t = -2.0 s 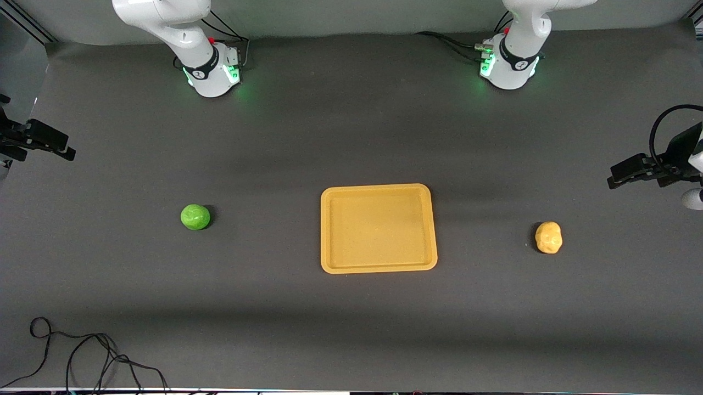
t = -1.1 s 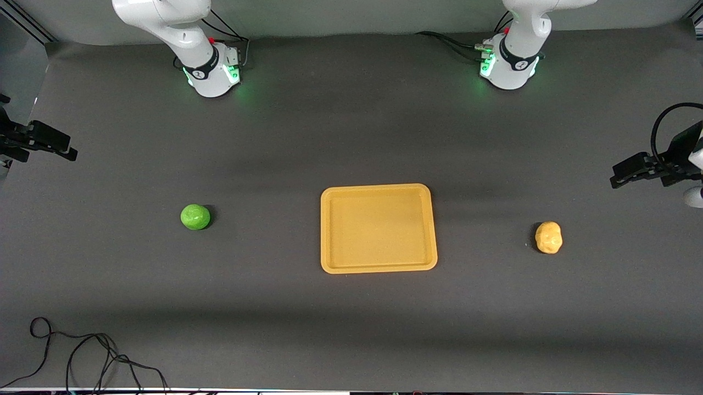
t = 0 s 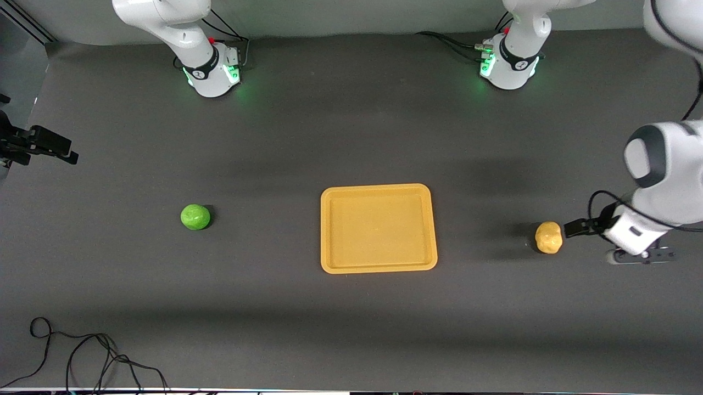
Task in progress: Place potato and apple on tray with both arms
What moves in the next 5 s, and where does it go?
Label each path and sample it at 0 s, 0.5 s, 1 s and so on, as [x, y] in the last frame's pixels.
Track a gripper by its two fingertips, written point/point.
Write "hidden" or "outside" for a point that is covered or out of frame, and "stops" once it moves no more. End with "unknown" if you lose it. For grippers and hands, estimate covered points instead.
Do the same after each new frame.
yellow potato: [548, 237] [548, 237] [548, 237] [543, 235] hidden hidden hidden hidden hidden [416, 218] [416, 218]
robot's left gripper: [569, 235]/[605, 233] [537, 243]/[567, 242] [537, 243]/[558, 243] [520, 237]/[544, 235] [452, 210]/[475, 204] [414, 218]/[433, 211] [408, 222]/[427, 215] [406, 225]/[430, 218] [403, 230]/[431, 221] [447, 243]/[480, 232] [539, 217]/[581, 213]
robot's right gripper: [31, 161]/[75, 160] [35, 163]/[77, 163] [45, 169]/[86, 169] [60, 182]/[100, 181] [108, 203]/[142, 201] [123, 206]/[157, 203] [135, 210]/[168, 207] [144, 209]/[176, 207] [152, 214]/[183, 211] [169, 212]/[197, 209] [174, 217]/[201, 214]

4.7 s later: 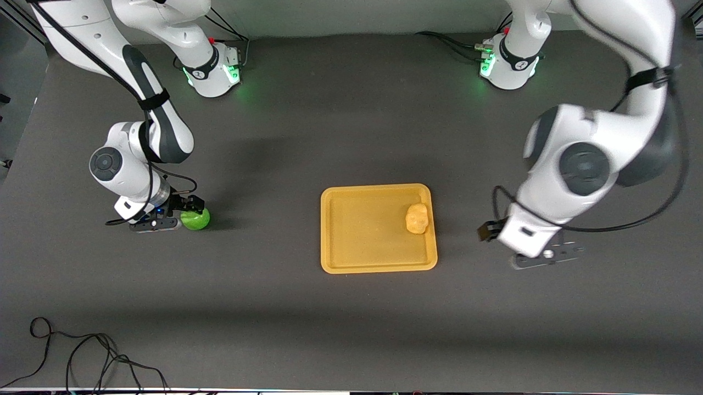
green apple: [196, 216] [206, 220] [217, 224] [260, 228] [336, 230] [372, 222] stops
robot's left gripper: [491, 238]/[529, 230] [579, 198]/[625, 195] [616, 165]/[665, 163] [612, 169]/[660, 168] [608, 173]/[656, 172] [612, 179]/[661, 179] [614, 184]/[663, 183] stops
robot's right gripper: [172, 215]/[199, 212] [177, 219]/[201, 217] [179, 227]/[203, 225] [255, 227]/[282, 225] [325, 231]/[351, 231] [356, 221]/[381, 221] stops

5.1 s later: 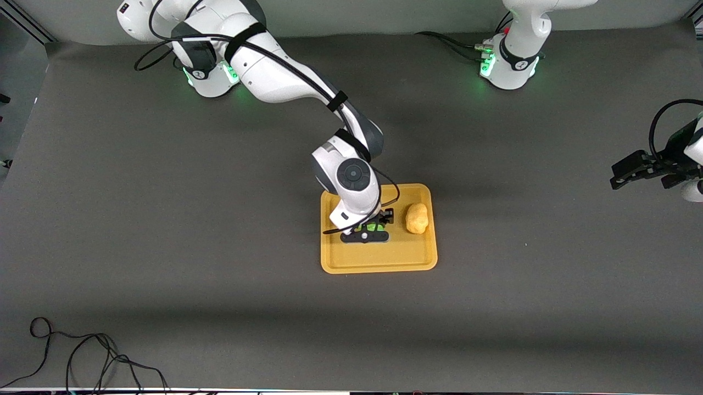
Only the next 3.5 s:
robot's right gripper: [359, 226]/[382, 225] [356, 225]/[384, 224] [342, 222]/[374, 222] [250, 223]/[287, 225] [165, 201]/[203, 206] [72, 170]/[111, 176] [25, 143]/[68, 147] [27, 142]/[70, 145]

